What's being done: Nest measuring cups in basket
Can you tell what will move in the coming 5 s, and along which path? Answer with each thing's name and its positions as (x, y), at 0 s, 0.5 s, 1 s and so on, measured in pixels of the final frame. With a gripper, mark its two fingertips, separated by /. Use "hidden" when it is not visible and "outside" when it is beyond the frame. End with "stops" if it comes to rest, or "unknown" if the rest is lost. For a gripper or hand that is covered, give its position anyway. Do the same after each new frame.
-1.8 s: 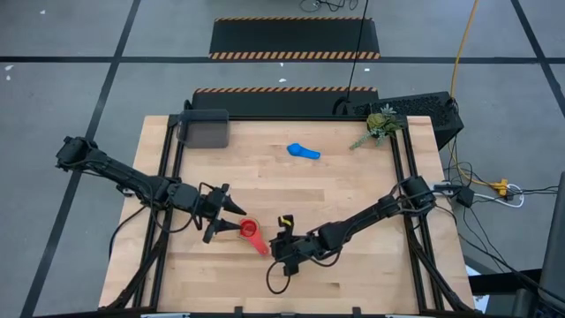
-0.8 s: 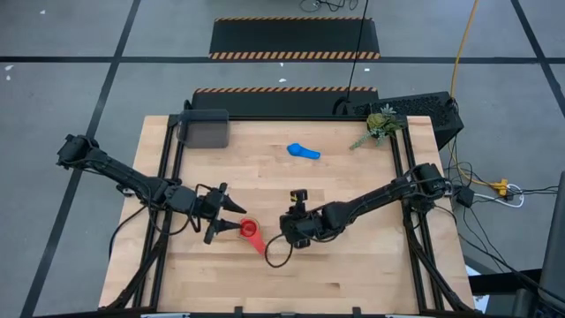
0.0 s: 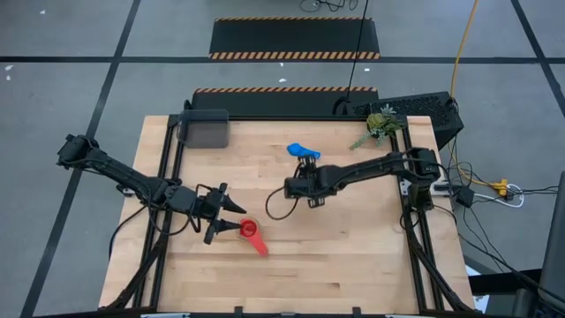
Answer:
robot's right gripper: (306, 181)/(304, 174) (309, 184)/(306, 174) (325, 182)/(323, 171) (327, 169)/(323, 158) (325, 166)/(321, 155) (323, 166)/(320, 155) (322, 168)/(317, 158) (319, 161)/(314, 153) (319, 157)/(315, 151) (318, 156)/(315, 153) (313, 153)/(313, 153)

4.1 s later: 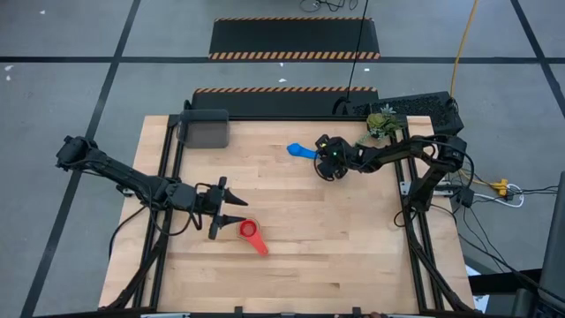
blue measuring cup: (302, 152) (298, 151) (295, 151) (292, 150) (288, 154) (286, 180) (286, 210) (286, 223) stops
robot's left gripper: (248, 205)/(246, 219) (248, 205)/(246, 219) (248, 205)/(246, 219) (248, 205)/(246, 219) (249, 200)/(248, 214) (249, 196)/(248, 211) (250, 196)/(248, 211) (264, 211)/(261, 227) (271, 207)/(268, 229) (272, 206)/(270, 223) (272, 210)/(270, 223)
robot's right gripper: (319, 156)/(315, 150) (317, 157)/(315, 154) (313, 153)/(313, 152) (306, 155)/(306, 155) (304, 164)/(304, 164) (304, 191)/(304, 191) (306, 223)/(306, 223) (307, 231)/(307, 231) stops

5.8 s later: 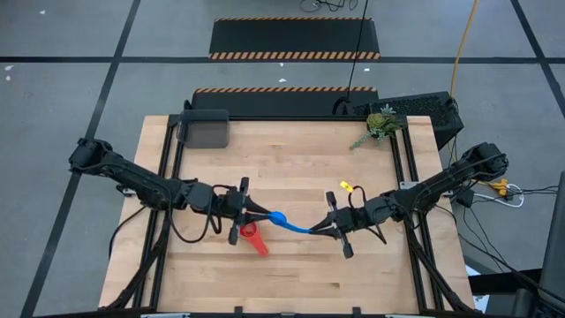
blue measuring cup: (286, 222) (283, 223) (277, 226) (275, 220) (274, 215) (270, 228) (268, 231) (269, 230) (271, 227) (275, 225) (277, 224)
robot's left gripper: (271, 215)/(270, 218) (264, 220)/(264, 220) (258, 220)/(258, 220) (257, 214)/(257, 215) (255, 206)/(255, 207) (253, 219)/(252, 220) (252, 221)/(252, 222) (251, 222)/(251, 222) (252, 220)/(252, 220) (258, 214)/(258, 214) (259, 214)/(259, 214)
robot's right gripper: (308, 232)/(308, 232) (308, 232)/(307, 227) (314, 232)/(314, 213) (323, 226)/(325, 211) (318, 234)/(322, 232) (297, 236)/(296, 242) (292, 236)/(291, 241) (295, 242)/(293, 247) (292, 235)/(290, 240) (290, 233)/(288, 238) (290, 233)/(290, 234)

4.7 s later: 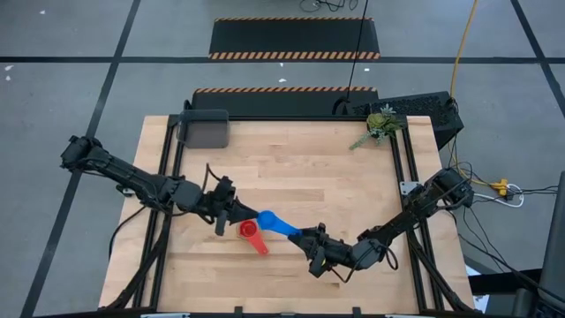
blue measuring cup: (276, 224) (278, 223) (279, 227) (278, 230) (268, 235) (257, 239) (253, 239) stops
robot's left gripper: (259, 214)/(259, 214) (260, 212)/(260, 214) (255, 200)/(251, 218) (244, 189)/(243, 208) (243, 194)/(242, 208) stops
robot's right gripper: (290, 233)/(288, 237) (290, 233)/(290, 234) (292, 230)/(292, 230) (293, 234)/(293, 234) (273, 254)/(273, 254) (263, 253)/(263, 253) (261, 246)/(261, 246) (259, 244)/(259, 244) (258, 241)/(258, 241) stops

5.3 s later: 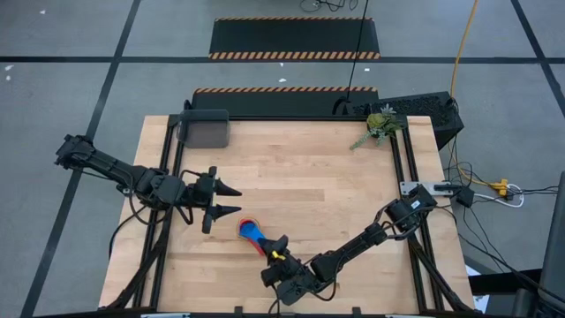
robot's left gripper: (243, 194)/(242, 208) (243, 194)/(242, 208) (243, 194)/(242, 208) (243, 194)/(242, 208) (243, 194)/(242, 208) (243, 194)/(242, 208) (243, 195)/(242, 208) (242, 196)/(241, 210) (242, 200)/(240, 214) (251, 227)/(248, 243) (265, 253)/(262, 266)
robot's right gripper: (258, 241)/(258, 238) (258, 241)/(258, 241) (258, 240)/(258, 240) (258, 238)/(258, 238) (257, 238)/(257, 238) (257, 242)/(257, 240) (255, 247)/(256, 242) (254, 252)/(255, 243) (255, 261)/(256, 248) (267, 276)/(267, 265) (279, 278)/(278, 266)

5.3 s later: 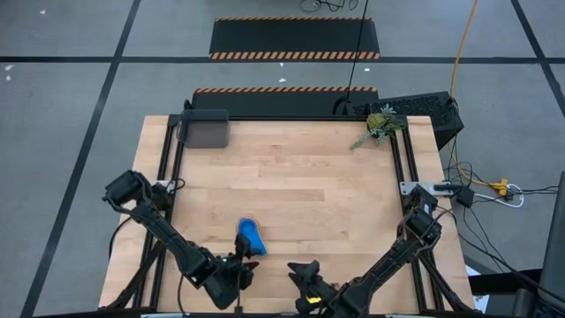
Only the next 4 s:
robot's left gripper: (262, 251)/(259, 262) (260, 242)/(257, 253) (261, 238)/(259, 249) (253, 251)/(251, 263) (249, 257)/(248, 264) (250, 251)/(250, 251) (254, 247)/(254, 247) (261, 247)/(261, 248) (264, 247)/(264, 248)
robot's right gripper: (288, 273)/(288, 264) (290, 272)/(290, 263) (289, 272)/(290, 263) (279, 261)/(281, 249) (271, 244)/(270, 236) (267, 244)/(267, 243) (266, 246)/(266, 246) (275, 248)/(275, 248) (284, 264)/(284, 260)

